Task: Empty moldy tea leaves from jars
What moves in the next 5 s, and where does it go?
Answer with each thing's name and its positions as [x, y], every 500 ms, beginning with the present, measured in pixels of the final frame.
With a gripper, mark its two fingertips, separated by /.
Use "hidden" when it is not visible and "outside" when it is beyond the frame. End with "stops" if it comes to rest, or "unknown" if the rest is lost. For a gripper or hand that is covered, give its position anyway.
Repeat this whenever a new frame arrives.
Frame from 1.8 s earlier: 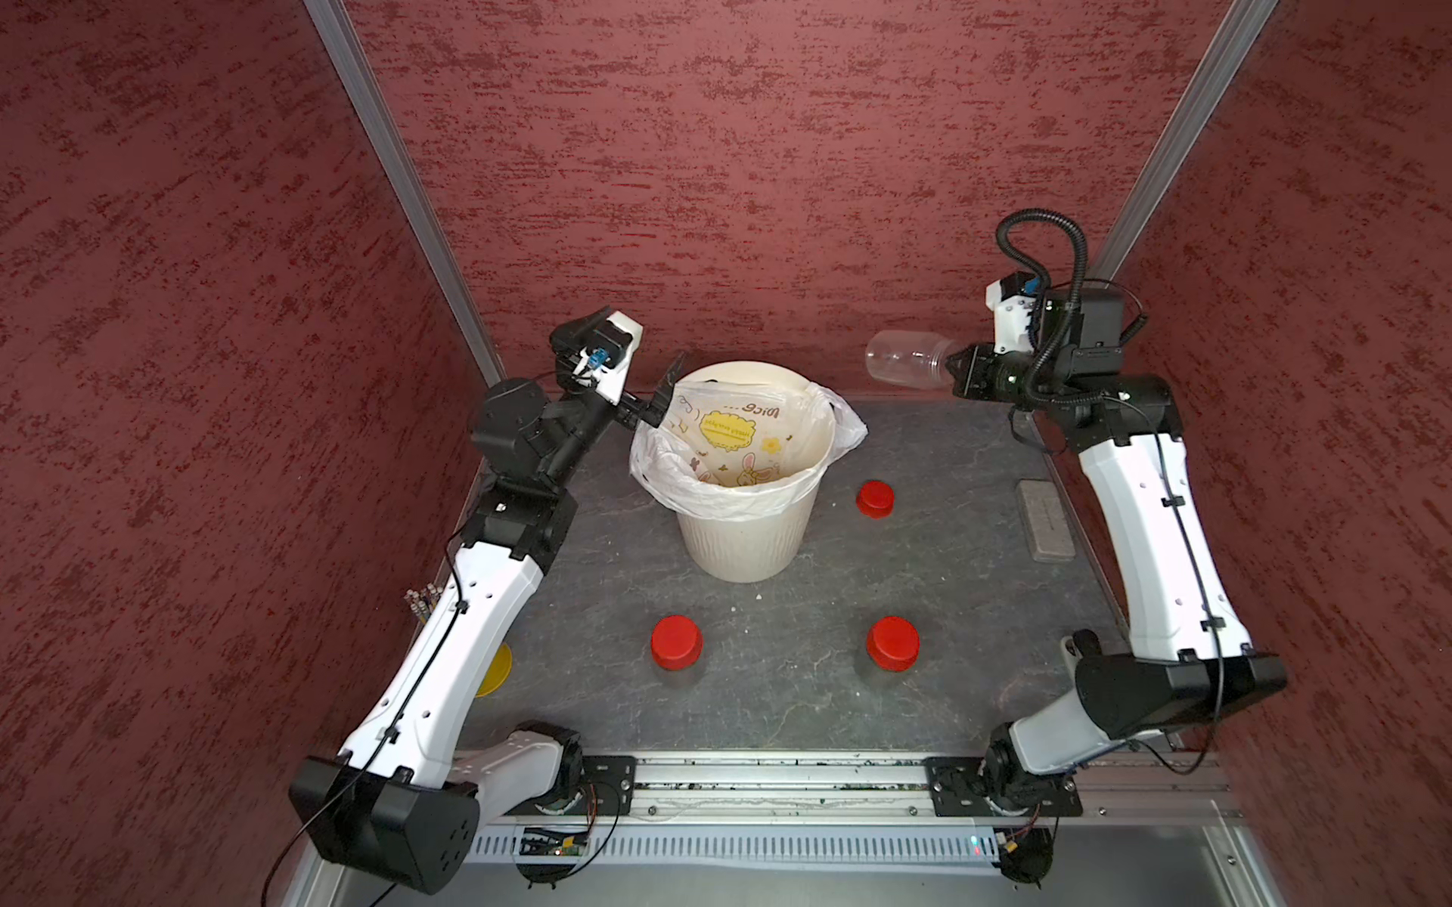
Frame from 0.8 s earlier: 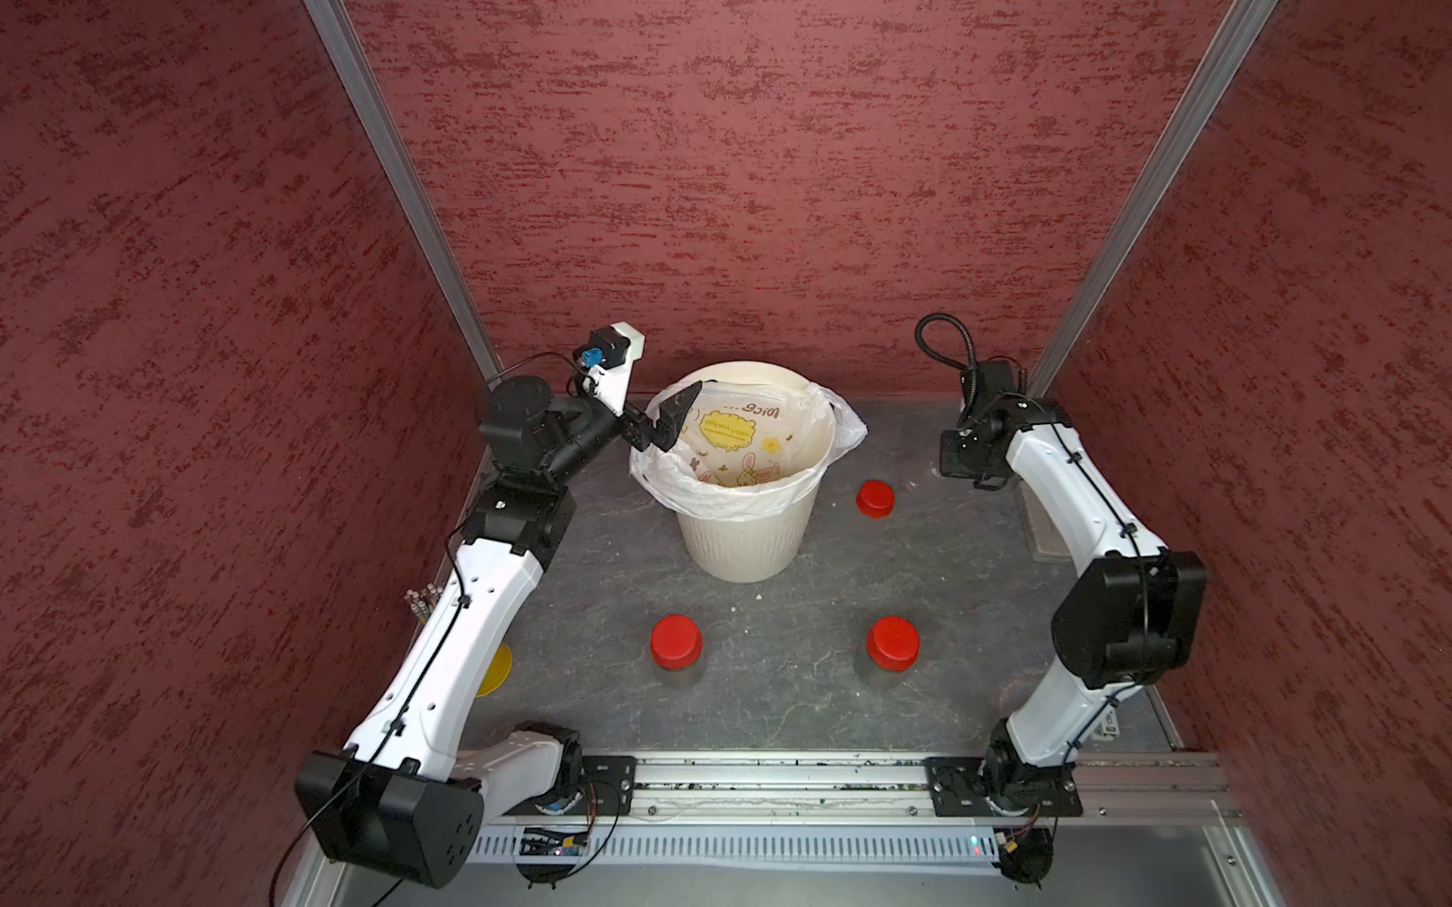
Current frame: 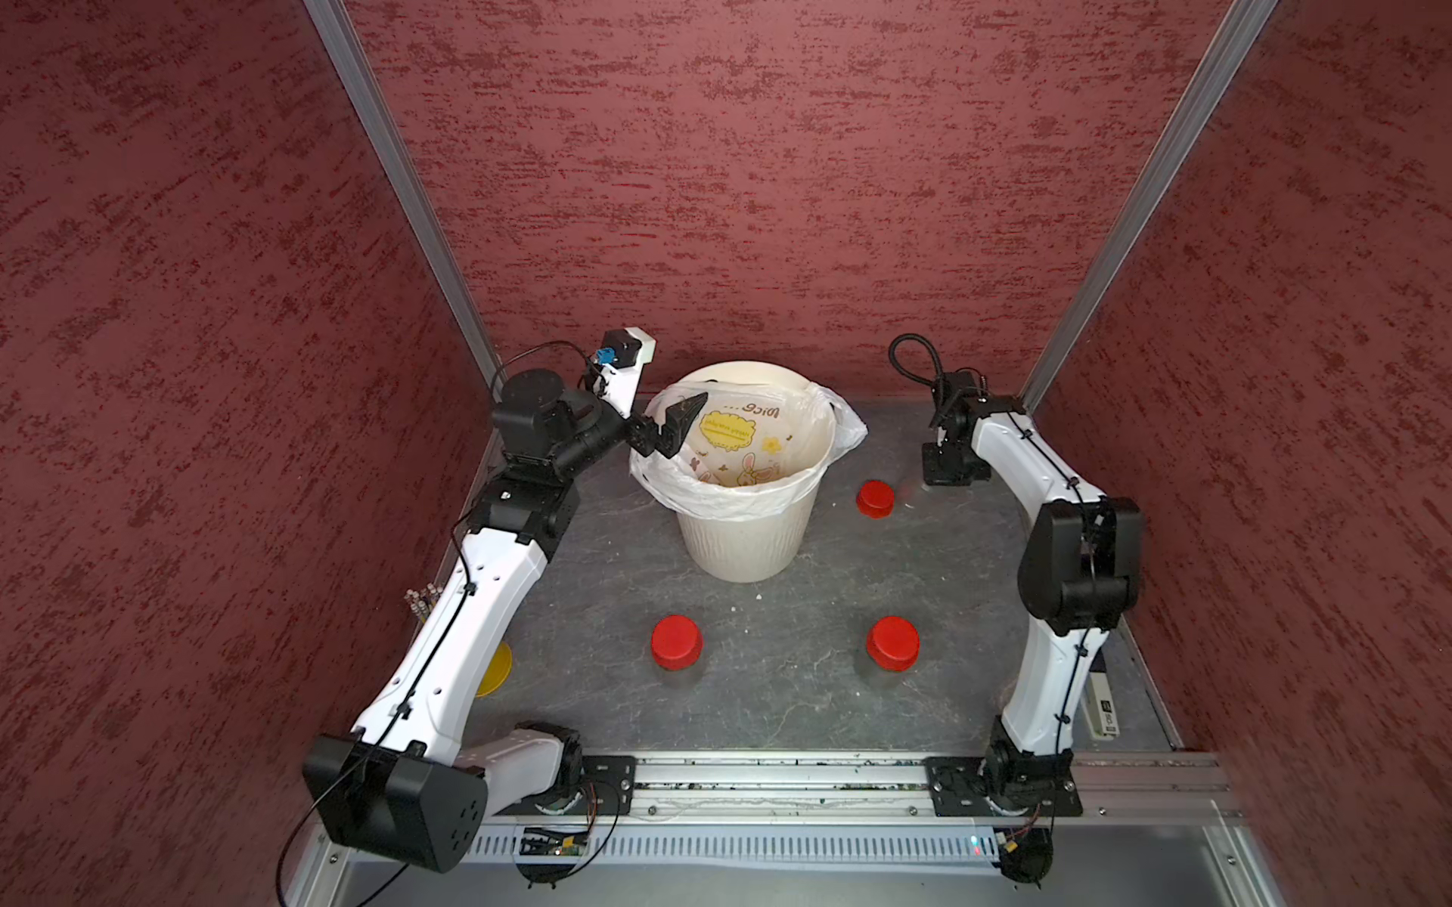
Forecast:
robot's right gripper: [949, 480]/[952, 480] [945, 477]/[948, 477] [939, 470]/[952, 470] [928, 463]/[960, 463] [916, 429]/[963, 433] [879, 494]/[928, 492] [862, 567]/[912, 564] [867, 618]/[919, 618] [869, 636]/[922, 638] stops

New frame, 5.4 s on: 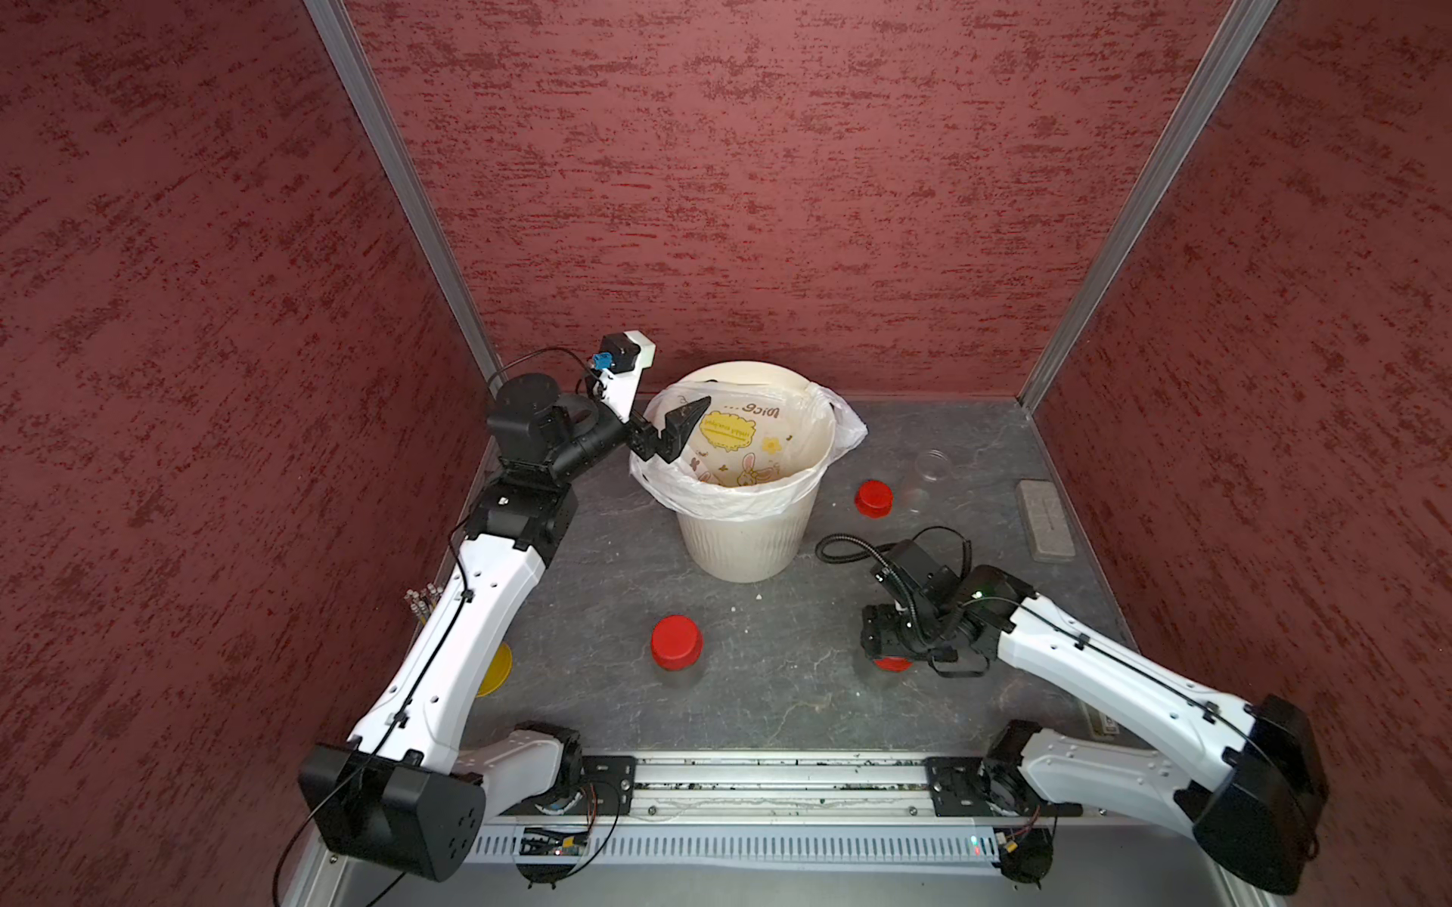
red-lidded jar of tea leaves: [892, 646] [892, 646] [888, 642] [859, 578] [825, 514] [792, 483] [771, 481] [752, 473] [746, 469] stops
robot's left gripper: [656, 355]/[707, 399] [656, 355]/[707, 399] [656, 355]/[707, 399] [665, 362]/[709, 411] [700, 402]/[720, 462] [726, 426]/[737, 488] [740, 433]/[751, 493] [753, 446]/[759, 507] [755, 450]/[760, 507] stops
robot's right gripper: [862, 643]/[911, 645] [864, 643]/[910, 645] [862, 640]/[907, 641] [843, 575]/[887, 574] [819, 502]/[863, 490] [792, 477]/[833, 459] [768, 482]/[806, 462] [750, 474]/[786, 452] stops

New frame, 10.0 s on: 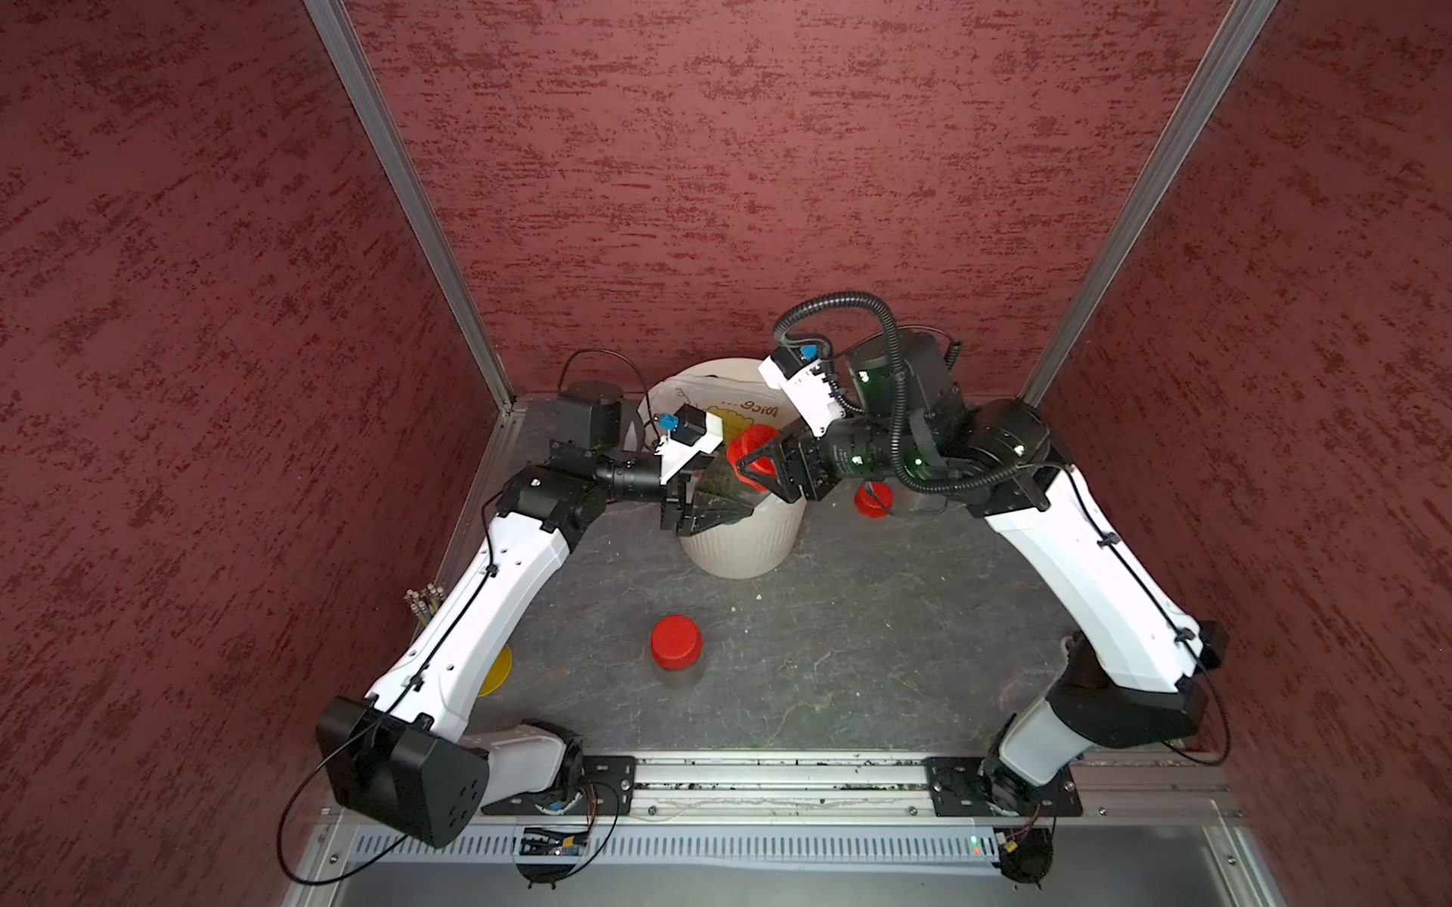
robot's right gripper: [741, 465]/[773, 441] [736, 470]/[763, 438] [735, 483]/[751, 439] [724, 488]/[749, 426] [729, 449]/[776, 408] [728, 456]/[775, 421] [729, 458]/[767, 431] [729, 462]/[760, 431] [732, 476]/[752, 429] [737, 481]/[748, 430] [718, 475]/[748, 414]

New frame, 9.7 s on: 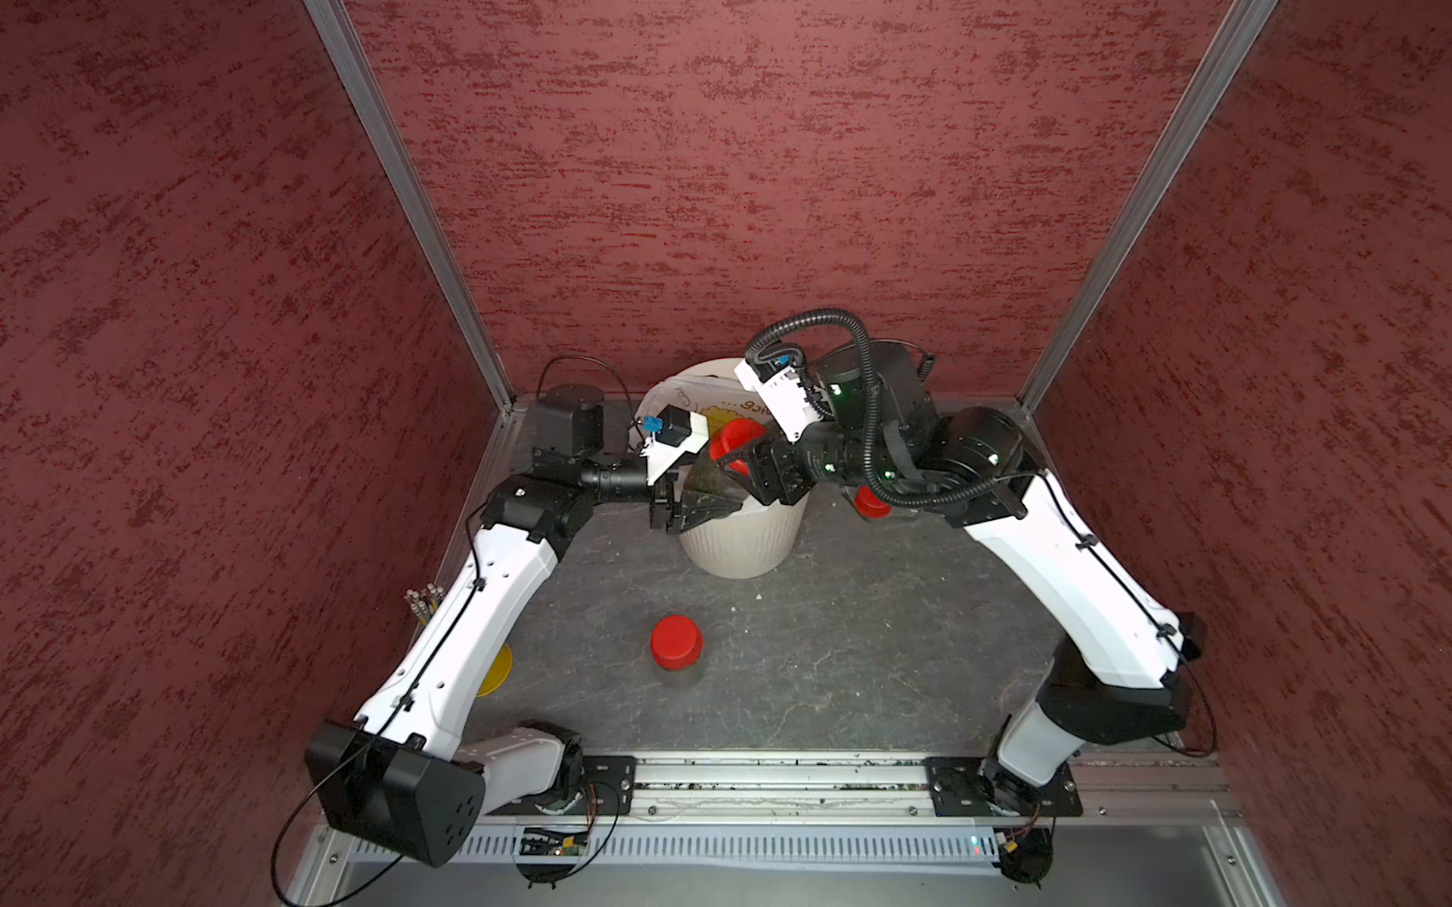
robot's right gripper: [719, 464]/[755, 436] [722, 468]/[754, 435] [727, 479]/[747, 436] [733, 492]/[745, 437] [728, 488]/[754, 422] [739, 465]/[782, 419] [724, 471]/[770, 429] [722, 467]/[766, 429] [724, 465]/[760, 434] [727, 470]/[757, 435] [738, 479]/[754, 433]

